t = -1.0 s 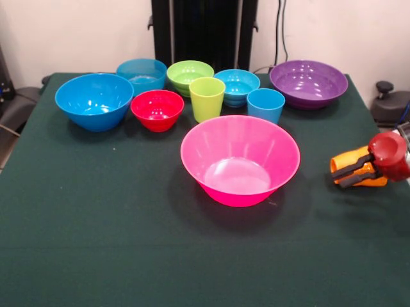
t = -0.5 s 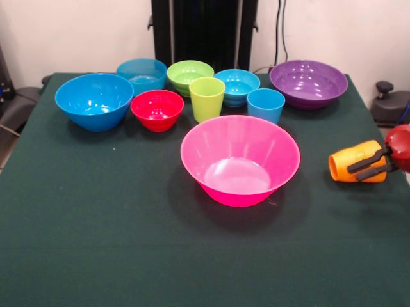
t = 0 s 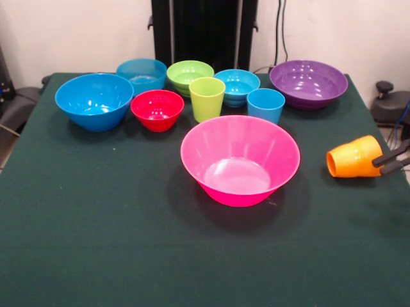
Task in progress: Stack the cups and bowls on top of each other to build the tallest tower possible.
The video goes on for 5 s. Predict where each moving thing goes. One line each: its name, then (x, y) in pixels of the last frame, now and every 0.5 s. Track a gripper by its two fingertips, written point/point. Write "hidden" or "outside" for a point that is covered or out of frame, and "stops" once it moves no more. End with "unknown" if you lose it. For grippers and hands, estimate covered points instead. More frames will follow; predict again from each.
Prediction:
orange plastic cup: (356, 158) (356, 158) (356, 158) (356, 158) (356, 158) (356, 158) (356, 158) (352, 164) (348, 170) stops
gripper: (372, 161)/(378, 168) (381, 161)/(388, 168) (401, 155)/(406, 161) (405, 153)/(408, 158) (387, 148)/(391, 152) (380, 132)/(385, 137) (369, 131)/(373, 137) (357, 138)/(361, 145) (339, 144)/(345, 151) (339, 145)/(345, 151) (343, 147)/(348, 153)

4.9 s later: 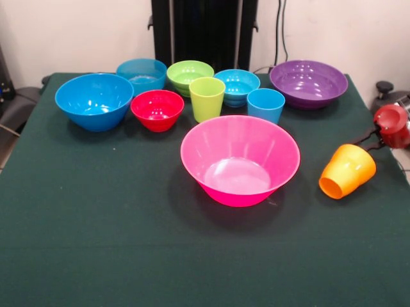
orange plastic cup: (347, 171) (347, 170) (347, 170) (347, 170) (347, 170) (347, 170) (347, 170) (346, 170) (339, 170) (330, 171) (333, 170)
gripper: (343, 147)/(348, 154) (346, 143)/(351, 150) (361, 133)/(366, 141) (363, 127)/(368, 135) (353, 128)/(358, 136) (365, 137)/(366, 146) (378, 136)/(376, 145) (355, 135)/(353, 144) (336, 137)/(333, 145) (309, 144)/(308, 152) (315, 142)/(313, 150)

